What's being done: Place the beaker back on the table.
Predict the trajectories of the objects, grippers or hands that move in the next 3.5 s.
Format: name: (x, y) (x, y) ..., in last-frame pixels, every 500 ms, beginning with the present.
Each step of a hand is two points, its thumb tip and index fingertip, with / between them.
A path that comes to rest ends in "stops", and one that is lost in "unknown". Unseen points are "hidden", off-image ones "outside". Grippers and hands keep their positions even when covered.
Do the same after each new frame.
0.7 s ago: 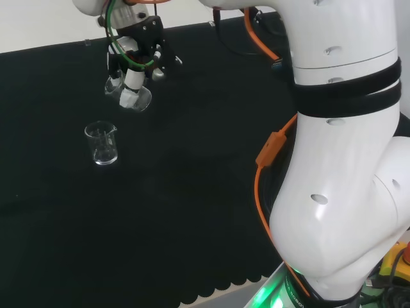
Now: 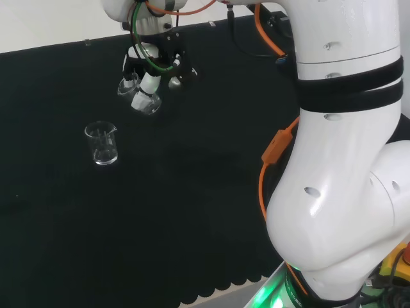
clear glass beaker: (140, 94) (139, 102) (139, 110) (137, 115) stops
black and white robot hand: (129, 85)/(138, 105) (129, 92)/(137, 113) (129, 99)/(137, 120) (127, 104)/(136, 125) (126, 106)/(134, 127) (127, 104)/(136, 126) (129, 100)/(139, 123) (131, 96)/(142, 121)

